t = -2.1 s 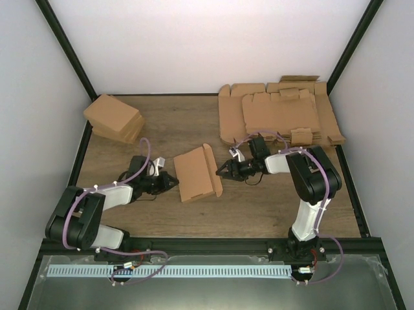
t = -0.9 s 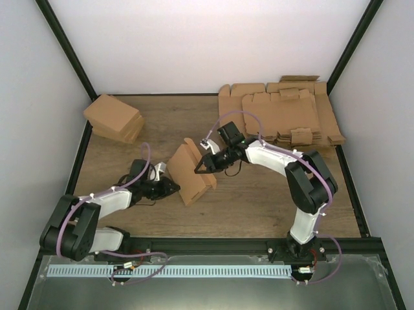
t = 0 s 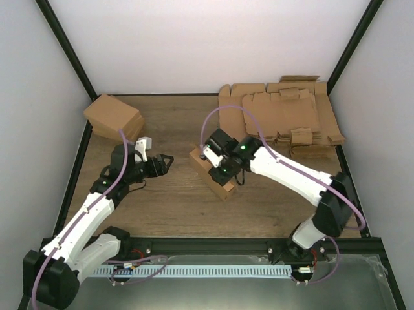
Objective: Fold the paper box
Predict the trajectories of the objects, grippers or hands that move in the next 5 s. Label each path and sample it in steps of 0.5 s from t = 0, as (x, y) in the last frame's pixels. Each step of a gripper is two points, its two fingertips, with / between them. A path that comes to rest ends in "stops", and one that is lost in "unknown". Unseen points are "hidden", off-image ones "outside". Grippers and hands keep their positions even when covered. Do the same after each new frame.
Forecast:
brown cardboard box: (212, 173) (216, 179) (214, 181) (212, 181) (212, 181) (212, 183) (214, 183) (214, 183) (216, 184) stops
robot's left gripper: (160, 160)/(173, 158) (160, 154)/(173, 155) (172, 154)/(182, 160) (183, 154)/(189, 160) (186, 161)/(187, 162) (186, 163)/(186, 163) (188, 165)/(189, 166) (190, 162)/(191, 163) (189, 164)/(190, 164) (190, 166)/(191, 166) (189, 169)/(190, 169)
robot's right gripper: (214, 179)/(220, 173) (217, 186)/(223, 178) (216, 187)/(221, 179) (214, 187)/(219, 180) (214, 187)/(218, 180) (211, 186)/(217, 176) (210, 183)/(215, 175) stops

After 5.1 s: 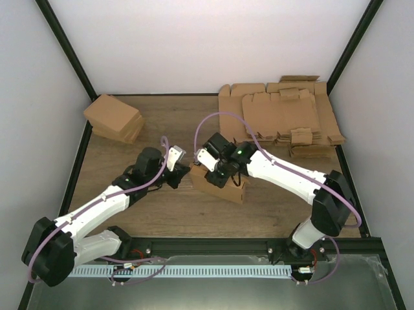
brown cardboard box: (218, 183) (217, 184) (217, 184) (216, 185) (215, 185) (215, 185) (215, 185) (214, 184) (207, 182) (203, 177) (206, 176)
robot's left gripper: (189, 169)/(190, 169) (186, 169)/(191, 172) (187, 162)/(192, 165) (186, 160)/(195, 166) (190, 164)/(191, 165) (189, 165)/(189, 165) (189, 165)/(190, 165) (189, 166)/(190, 166) (182, 165)/(182, 165) (178, 162)/(178, 162) (181, 161)/(181, 161)
robot's right gripper: (209, 181)/(213, 173) (207, 181)/(211, 174) (207, 181)/(210, 174) (207, 181)/(210, 174) (207, 181)/(211, 175) (207, 181)/(210, 174) (207, 181)/(210, 175) (206, 181)/(210, 175) (199, 180)/(203, 173) (190, 175)/(197, 160) (197, 165)/(208, 148)

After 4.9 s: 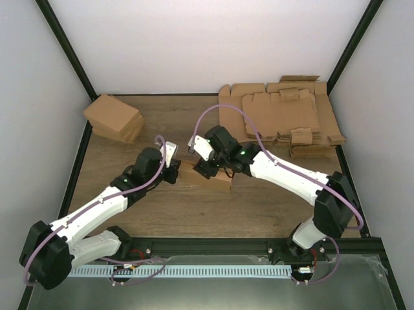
robot's left gripper: (180, 162)/(180, 162) (182, 160)/(183, 160) (183, 159)/(184, 159) (183, 159)/(184, 159) (184, 159)/(184, 159) (184, 160)/(185, 161) (184, 162)/(184, 162) (183, 164)/(183, 164) (183, 165)/(183, 165) (183, 167)/(183, 167) (183, 170)/(183, 170)
robot's right gripper: (194, 168)/(204, 151) (219, 157)/(233, 145) (233, 166)/(244, 160) (231, 173)/(241, 169) (234, 173)/(239, 172) (238, 170)/(239, 170) (237, 167)/(237, 167) (237, 168)/(237, 168) (237, 169)/(237, 169) stops

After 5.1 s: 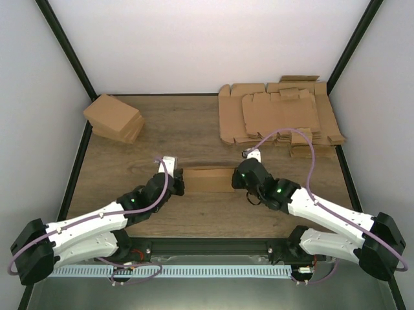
robot's left gripper: (182, 171)/(183, 171) (181, 173)/(182, 173) (176, 171)/(186, 172) (164, 163)/(185, 156) (171, 180)/(182, 165) (177, 184)/(181, 162) (181, 183)/(183, 160) (182, 182)/(184, 159) (183, 182)/(184, 159) (183, 178)/(183, 163) (183, 174)/(183, 167)

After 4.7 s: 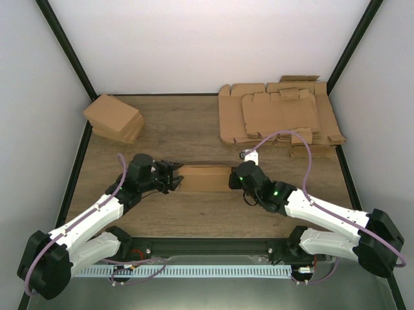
robot's right gripper: (232, 170)/(232, 170) (232, 171)/(233, 171) (229, 178)/(235, 177) (230, 183)/(239, 182) (229, 186)/(241, 185) (226, 173)/(242, 177) (230, 171)/(245, 184) (229, 174)/(239, 187) (229, 173)/(235, 182) (232, 174)/(233, 176) (232, 175)/(233, 176)

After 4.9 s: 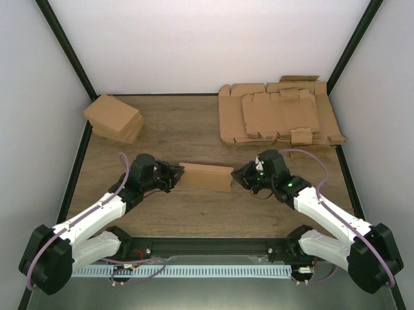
robot's left gripper: (184, 171)/(184, 169) (183, 171)/(183, 170) (165, 187)/(171, 168) (158, 149)/(163, 147) (184, 156)/(184, 156) (187, 171)/(187, 171) stops
robot's right gripper: (232, 174)/(233, 176) (232, 174)/(232, 175) (233, 174)/(233, 175) (233, 174)/(234, 175) (234, 175)/(234, 175) (233, 173)/(234, 173) (233, 167)/(239, 171) (214, 162)/(214, 162) (203, 160)/(203, 160) (204, 161)/(204, 161) (212, 170)/(212, 170)

